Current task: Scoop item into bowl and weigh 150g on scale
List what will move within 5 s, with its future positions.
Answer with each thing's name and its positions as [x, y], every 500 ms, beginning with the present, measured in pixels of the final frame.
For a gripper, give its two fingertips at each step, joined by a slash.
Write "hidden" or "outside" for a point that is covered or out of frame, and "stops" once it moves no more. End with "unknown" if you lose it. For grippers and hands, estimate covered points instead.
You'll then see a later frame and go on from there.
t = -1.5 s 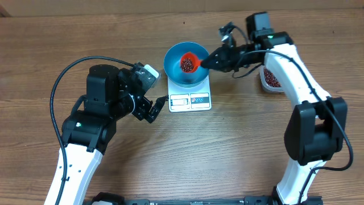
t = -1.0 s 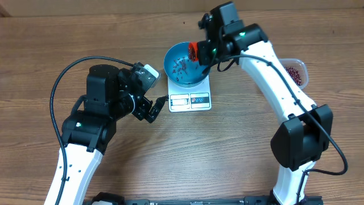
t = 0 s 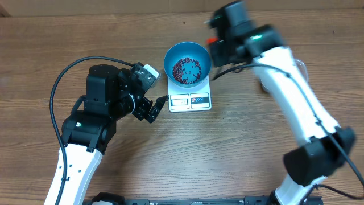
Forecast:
red measuring scoop: [214, 43] [251, 56] [288, 70] [291, 72] [283, 73] [279, 76] [285, 74] [292, 72] [275, 68] [251, 63] [217, 55]
robot's right gripper: [217, 54]/[217, 54] [310, 58]/[310, 58] [301, 71]/[301, 71] [296, 76]/[296, 76] [282, 81]/[282, 81] [279, 83]/[279, 83] [293, 82]/[293, 82] [301, 82]/[301, 82] [291, 78]/[291, 78] [260, 75]/[260, 75] [225, 62]/[225, 62]

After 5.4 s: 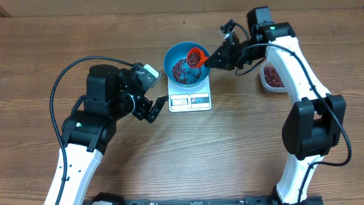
red measuring scoop: [197, 58] [194, 50] hidden hidden hidden [246, 32] [301, 49] [292, 60] [283, 71] [278, 75] [280, 76]
robot's right gripper: [206, 65]/[206, 65] [198, 57]/[198, 57] [197, 57]/[197, 57] [197, 51]/[197, 51] [196, 51]/[196, 51] [261, 39]/[261, 39] [302, 63]/[302, 63] [294, 79]/[294, 79] [285, 85]/[285, 85] [276, 85]/[276, 85] [284, 87]/[284, 87]

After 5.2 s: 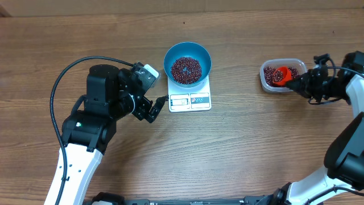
red measuring scoop: [283, 76] [291, 71] [258, 64] [226, 58] [199, 53] [193, 55] [193, 54] [192, 54] [191, 53] hidden [218, 47]
robot's right gripper: [286, 84]/[286, 84] [295, 81]/[295, 81] [278, 75]/[278, 75] [241, 66]/[241, 66] [207, 65]/[207, 65] [198, 65]/[198, 65] [196, 63]/[196, 63] [199, 65]/[199, 65] [195, 68]/[195, 68] [194, 63]/[194, 63] [202, 62]/[202, 62]

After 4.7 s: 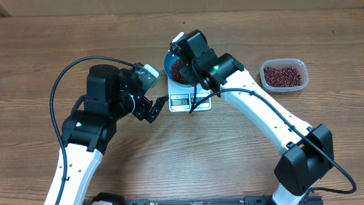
red measuring scoop: hidden [218, 47] [277, 44] [289, 53] [290, 63] [290, 72] [287, 73] [284, 74] [285, 74] [288, 74] [298, 66]
robot's right gripper: [194, 63]/[194, 63] [224, 60]/[224, 60] [276, 53]/[276, 53] [290, 60]/[290, 60] [283, 71]/[283, 71] [292, 71]/[292, 71] [288, 72]/[289, 73] [289, 72]/[291, 75] [293, 69]/[294, 70] [297, 66]/[297, 66] [303, 61]/[303, 61]

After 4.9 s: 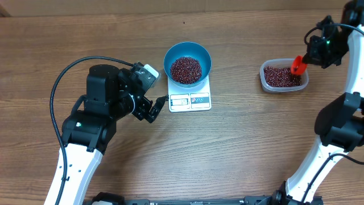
red measuring scoop: [299, 65] [295, 69] [290, 73] [286, 76] [283, 74] [280, 72] [289, 69] [281, 56] [246, 54] [210, 59] [194, 59]
robot's right gripper: [304, 61]/[304, 61] [303, 62]/[303, 62] [297, 67]/[297, 67] [285, 73]/[285, 73] [274, 75]/[274, 75] [282, 71]/[282, 71] [303, 70]/[303, 70] [296, 59]/[296, 59] [259, 49]/[259, 49] [222, 62]/[222, 62] [201, 59]/[201, 59]

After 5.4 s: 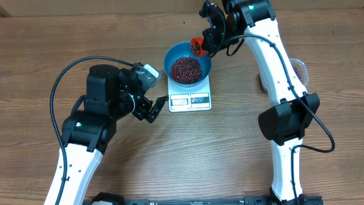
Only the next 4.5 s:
red measuring scoop: [198, 47] [197, 47] [195, 48] [195, 48] [195, 49] [205, 40] [274, 31] [302, 54] [293, 71] [284, 73]
robot's right gripper: [204, 47]/[204, 47] [204, 48]/[204, 48] [201, 50]/[201, 50] [201, 50]/[201, 50] [201, 51]/[201, 51] [212, 42]/[212, 42] [273, 24]/[273, 24] [308, 55]/[308, 55] [298, 69]/[298, 69] [285, 74]/[285, 74]

